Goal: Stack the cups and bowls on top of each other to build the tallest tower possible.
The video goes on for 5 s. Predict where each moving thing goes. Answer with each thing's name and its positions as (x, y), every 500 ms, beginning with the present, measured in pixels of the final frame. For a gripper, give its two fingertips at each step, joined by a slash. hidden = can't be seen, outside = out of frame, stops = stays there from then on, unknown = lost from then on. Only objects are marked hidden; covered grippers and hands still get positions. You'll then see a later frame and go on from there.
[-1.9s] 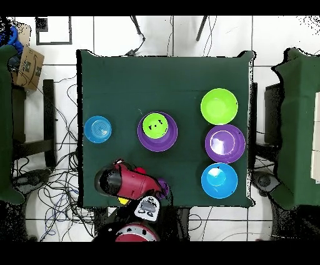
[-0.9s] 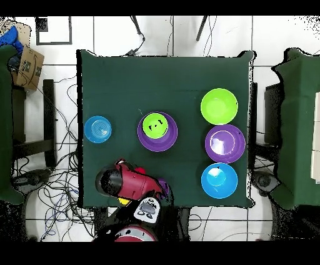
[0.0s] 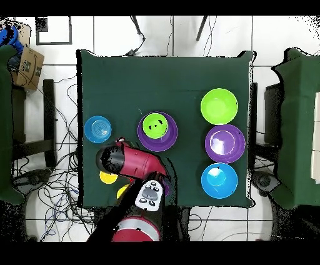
gripper: (130, 144)/(138, 150) (131, 131)/(138, 137) (129, 134)/(137, 140) (127, 133)/(135, 140) (126, 137)/(134, 144) (125, 149)/(133, 156) (125, 158)/(132, 165) (124, 157)/(132, 164) (124, 157)/(132, 164) (128, 152)/(136, 158) (131, 150)/(139, 156)

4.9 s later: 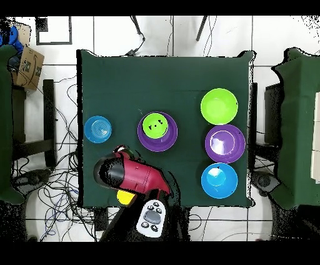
gripper: (131, 149)/(138, 156) (132, 151)/(139, 158) (132, 152)/(139, 159) (133, 152)/(141, 158) (134, 151)/(141, 157) (134, 151)/(142, 157) (134, 151)/(141, 157) (133, 151)/(141, 157) (131, 156)/(138, 162) (130, 158)/(138, 164) (131, 159)/(138, 165)

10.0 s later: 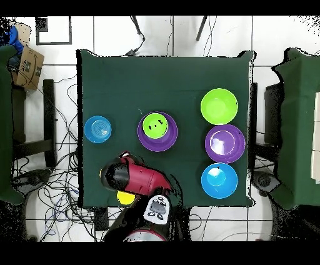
gripper: (135, 156)/(142, 162) (135, 149)/(142, 155) (132, 147)/(140, 154) (130, 144)/(137, 151) (123, 150)/(131, 157) (120, 166)/(128, 172) (121, 170)/(129, 176) (124, 167)/(131, 174) (128, 165)/(135, 172) (137, 155)/(144, 162) (138, 157)/(145, 163)

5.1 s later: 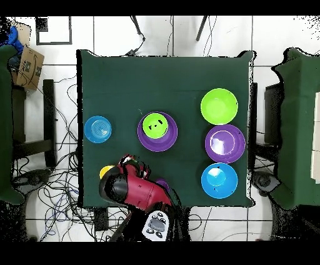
gripper: (138, 157)/(145, 163) (138, 157)/(145, 163) (138, 157)/(145, 163) (136, 157)/(143, 163) (135, 156)/(142, 163) (134, 159)/(142, 165) (134, 168)/(141, 174) (132, 171)/(139, 178) (130, 173)/(137, 179) (133, 176)/(133, 176) (135, 175)/(135, 175)

